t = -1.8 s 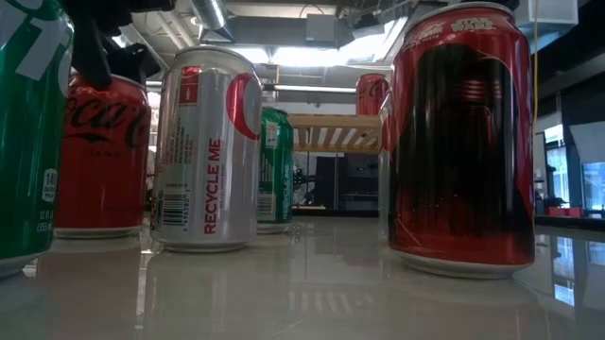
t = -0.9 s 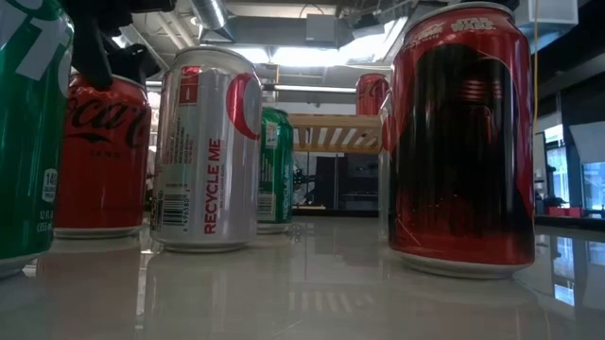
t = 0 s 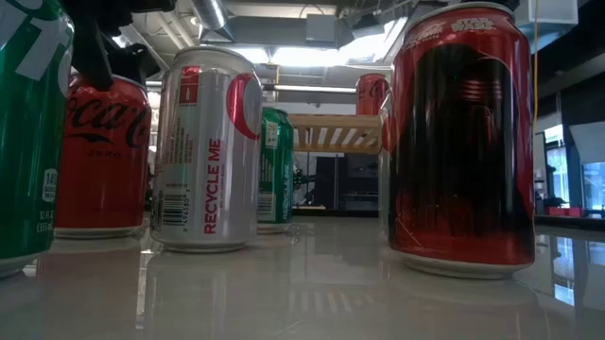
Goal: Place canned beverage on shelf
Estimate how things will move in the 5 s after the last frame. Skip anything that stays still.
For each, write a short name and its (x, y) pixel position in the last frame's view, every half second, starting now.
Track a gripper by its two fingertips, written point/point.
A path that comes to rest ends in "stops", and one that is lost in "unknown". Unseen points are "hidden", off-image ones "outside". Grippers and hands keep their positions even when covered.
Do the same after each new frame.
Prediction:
red Coca-Cola Zero can: (100, 156) (100, 156) (97, 155) (93, 154) (86, 153) (76, 152) (80, 152) (107, 154) (134, 155) (153, 129) (197, 81)
robot's left gripper: (144, 119)/(108, 92) (146, 119)/(109, 91) (140, 119)/(100, 88) (135, 119)/(92, 86) (129, 119)/(86, 84) (106, 129)/(55, 91) (109, 140)/(60, 108) (129, 136)/(95, 115) (171, 119)/(155, 104) (183, 101)/(173, 77) (207, 68)/(206, 37)

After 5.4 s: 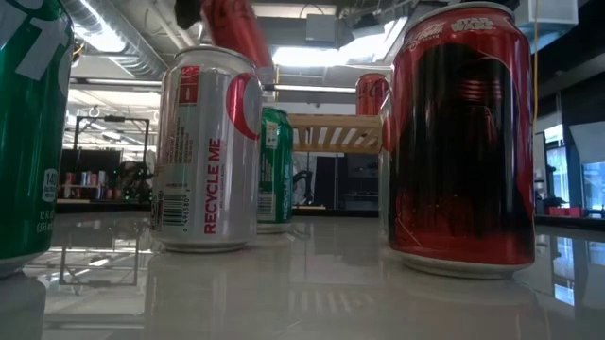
red Coca-Cola Zero can: (237, 40) (243, 58) (247, 76) (242, 91) hidden hidden hidden hidden hidden hidden hidden
robot's left gripper: (239, 23)/outside (244, 24)/outside (249, 60)/(258, 42) (242, 73)/(251, 57) (234, 79)/(243, 62) (229, 83)/(238, 67) (232, 82)/(241, 66) stops

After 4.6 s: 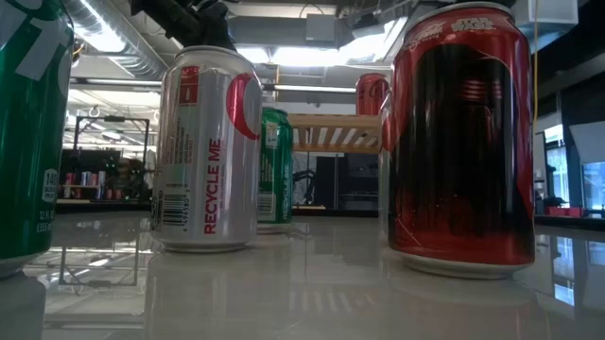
robot's left gripper: (234, 80)/(243, 65) (232, 82)/(243, 67) (232, 82)/(242, 67) (234, 81)/(244, 65) (237, 80)/(249, 61) (245, 71)/(257, 53) (246, 68)/(258, 50) (251, 26)/(257, 1) outside (251, 6)/outside (248, 39)/(266, 26)

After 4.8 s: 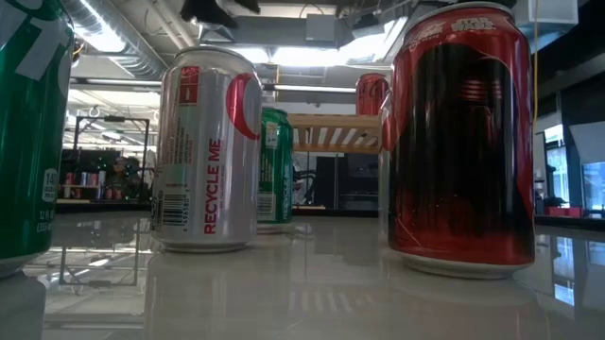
robot's left gripper: (241, 28)/(261, 15) (247, 50)/(265, 40) (242, 75)/(259, 69) (244, 75)/(261, 66) (236, 78)/(252, 70) (238, 77)/(250, 70) (244, 75)/(250, 69) stops

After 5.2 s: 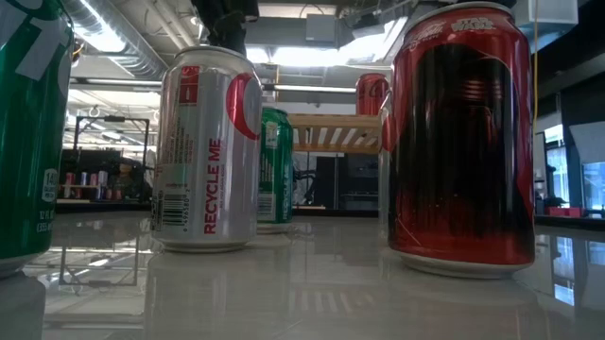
robot's left gripper: (246, 75)/(250, 73) (246, 75)/(250, 73) (246, 75)/(250, 73) (244, 76)/(249, 73) (247, 73)/(253, 72) (262, 62)/(269, 60) (282, 42)/(285, 37) (294, 20)/(299, 2) outside outside outside

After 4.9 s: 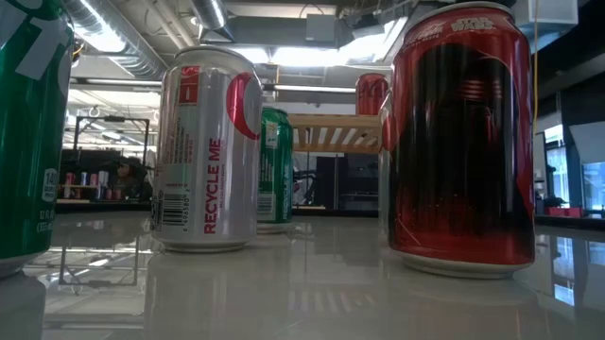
robot's right gripper: (445, 24)/(420, 56) (445, 24)/(420, 56) (445, 24)/(420, 56) (445, 24)/(420, 56) (445, 24)/(420, 56) (445, 24)/(420, 56) (441, 42)/(416, 70) (438, 56)/(414, 81) stops

